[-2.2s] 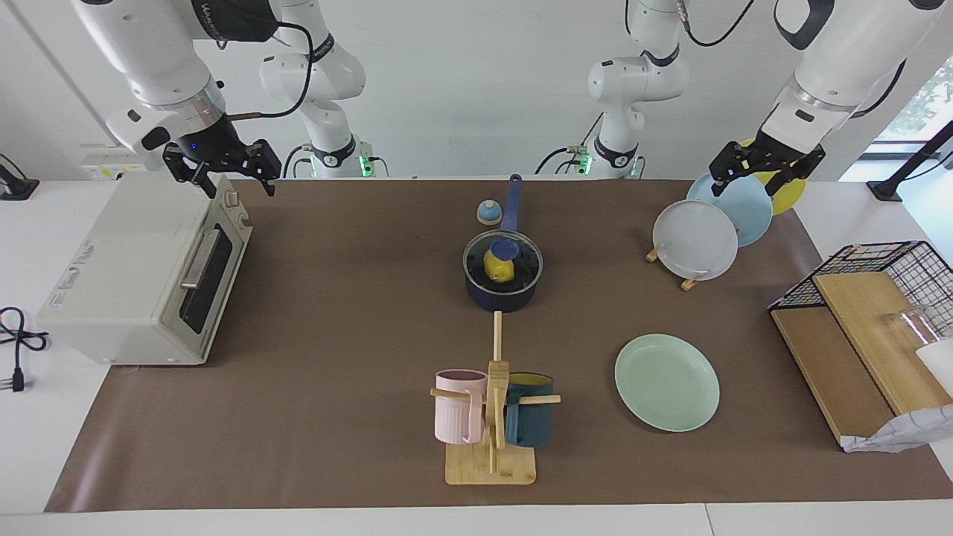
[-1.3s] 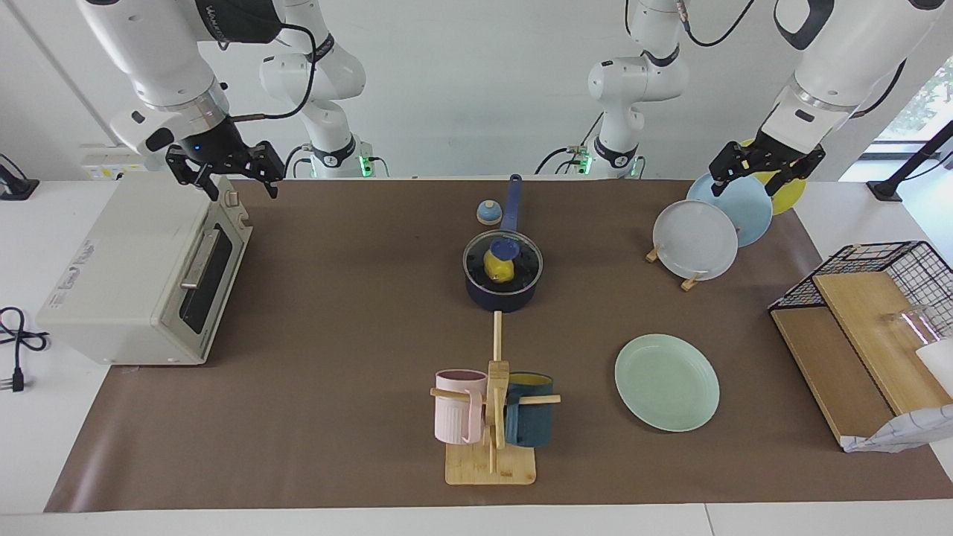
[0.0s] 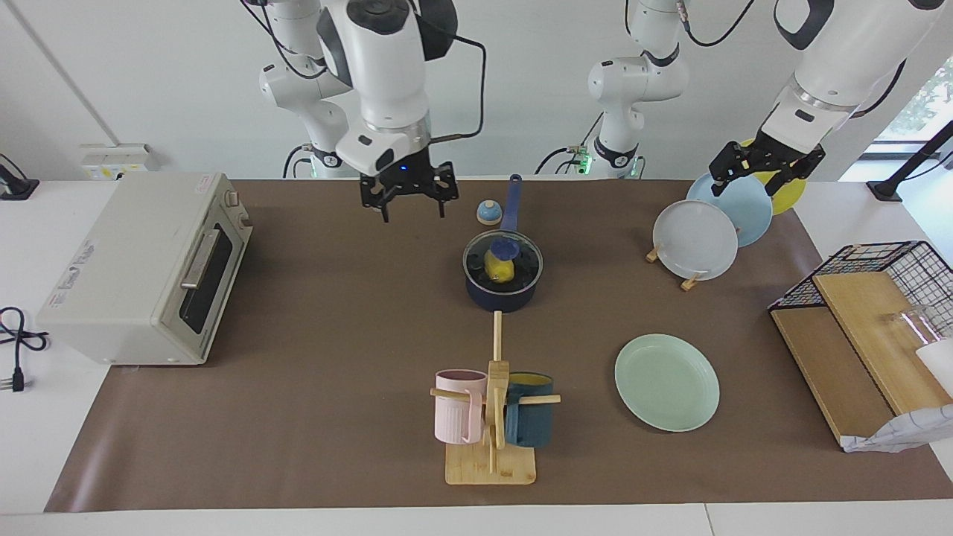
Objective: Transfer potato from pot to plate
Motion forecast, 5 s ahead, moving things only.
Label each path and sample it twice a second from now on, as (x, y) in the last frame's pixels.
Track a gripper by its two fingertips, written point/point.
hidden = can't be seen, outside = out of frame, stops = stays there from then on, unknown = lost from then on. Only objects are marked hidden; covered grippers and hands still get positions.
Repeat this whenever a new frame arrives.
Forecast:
glass lid with blue knob: (503, 262) (503, 262) (503, 262) (503, 262) (503, 262) (502, 261) (484, 264) (386, 303) (327, 323) (311, 325) (298, 326)
robot's left gripper: (720, 192)/(770, 191) (720, 192)/(770, 191) (720, 192)/(770, 191) (720, 192)/(770, 191) (720, 192)/(770, 191) (720, 192)/(770, 191) (720, 192)/(770, 191) (719, 192)/(769, 191) (673, 202)/(724, 201) (529, 247)/(573, 245) (505, 267)/(545, 265)
robot's right gripper: (389, 219)/(439, 214) (476, 234)/(522, 232) (487, 250)/(529, 248) (479, 250)/(521, 249) (481, 252)/(521, 251) (489, 254)/(517, 253) (471, 254)/(501, 252) (367, 295)/(400, 290) (300, 321)/(332, 312) (294, 320)/(324, 310) (278, 323)/(308, 314)

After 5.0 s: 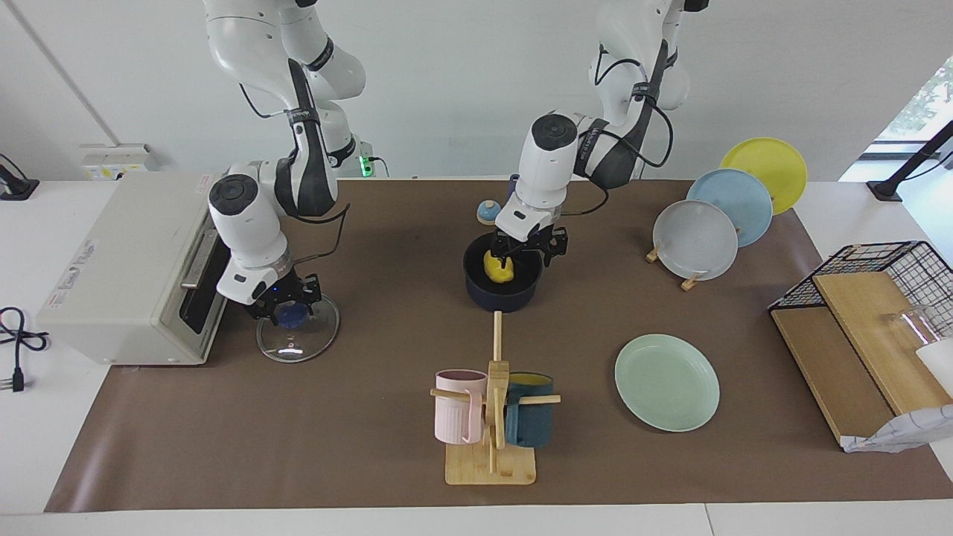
yellow potato: (499, 265) (499, 265) (499, 265) (499, 265) (500, 266) (530, 256) (636, 280) (676, 350) (679, 379) stops
robot's left gripper: (504, 267)/(544, 265) (490, 266)/(529, 263) (481, 272)/(519, 269) (477, 268)/(514, 265) (484, 270)/(509, 268) (515, 260)/(543, 256) (632, 276)/(662, 272) (672, 349)/(701, 347) (666, 383)/(695, 382) (667, 377)/(710, 375) (728, 277)/(777, 272)
robot's right gripper: (278, 323)/(309, 313) (260, 314)/(306, 301) (227, 252)/(281, 242) (214, 210)/(269, 205) (215, 210)/(270, 207) (211, 208)/(267, 206) (207, 207)/(263, 204) stops

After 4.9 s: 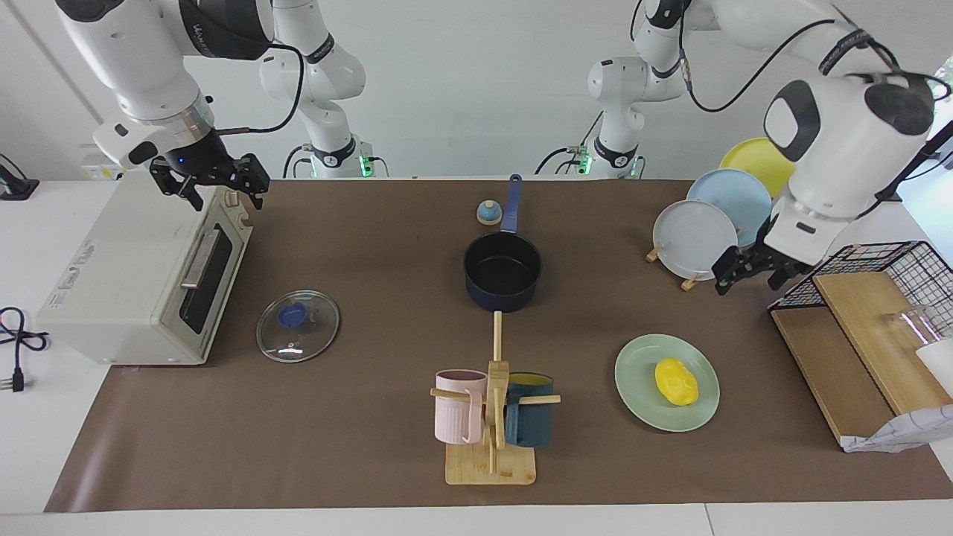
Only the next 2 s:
robot's left gripper: (723, 292)/(772, 287) (725, 198)/(774, 193) (719, 203)/(768, 198) (723, 195)/(773, 191) (722, 195)/(773, 191)

